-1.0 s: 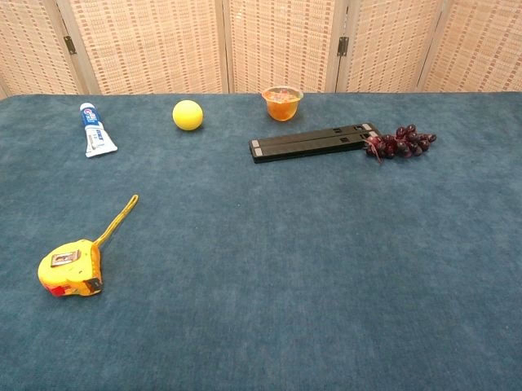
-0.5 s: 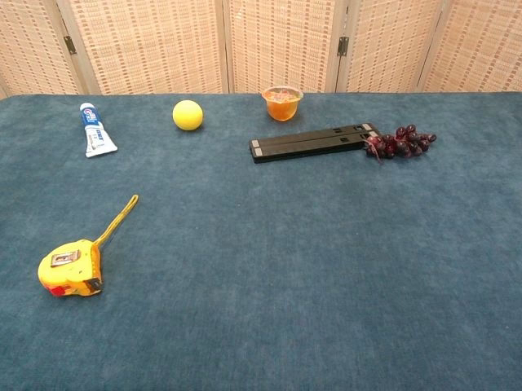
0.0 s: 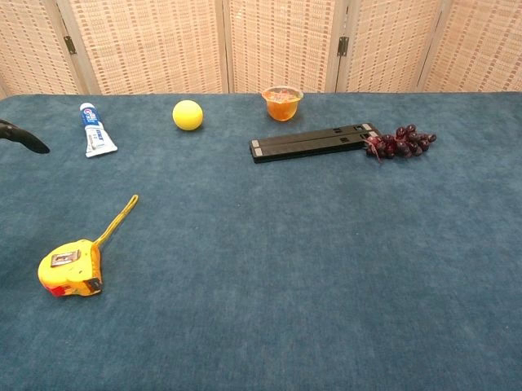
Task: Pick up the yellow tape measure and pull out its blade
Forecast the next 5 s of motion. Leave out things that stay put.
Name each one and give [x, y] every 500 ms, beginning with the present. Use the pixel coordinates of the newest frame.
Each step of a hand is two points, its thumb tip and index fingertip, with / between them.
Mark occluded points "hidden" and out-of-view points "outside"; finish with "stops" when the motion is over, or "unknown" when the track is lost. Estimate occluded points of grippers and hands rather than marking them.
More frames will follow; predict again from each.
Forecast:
yellow tape measure: [73, 266] [73, 266] [74, 266] [79, 260] [90, 248] [92, 245] [94, 244] [101, 212] [123, 149] [164, 100] [193, 92]
left robot hand: [0, 200]/[49, 152] [41, 247]/[104, 202] [46, 278]/[114, 227] [54, 282]/[118, 228] [57, 266]/[117, 213] [64, 264]/[119, 215] [69, 263]/[117, 226] [80, 233]/[121, 195] [103, 174]/[138, 129] [146, 129]/[174, 77] [174, 122]/[201, 67]
right robot hand: outside outside outside outside outside outside outside outside outside [370, 60]/[346, 38] [274, 70]/[262, 60]

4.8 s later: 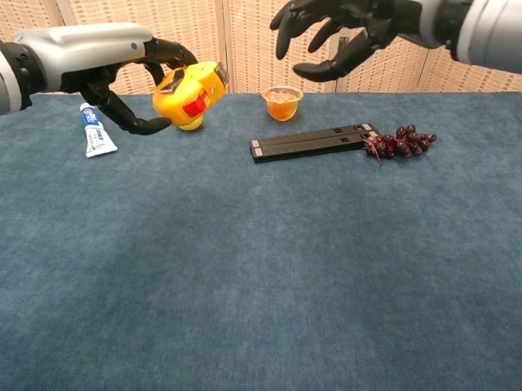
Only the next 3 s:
yellow tape measure: [189, 92] [198, 93] [197, 92] [196, 97] [192, 102] [170, 113] [138, 132]
left robot hand: [170, 121]/[198, 67] [179, 123]/[206, 68] [179, 121]/[206, 66] [177, 125]/[206, 71] [173, 129]/[201, 77] [152, 140]/[178, 91] [121, 158]/[145, 111]
right robot hand: [294, 68]/[280, 58] [245, 72]/[237, 64] [237, 79]/[232, 71] [234, 83]/[232, 77] [239, 85]/[241, 79] [264, 80]/[267, 74] [333, 51]/[334, 43]

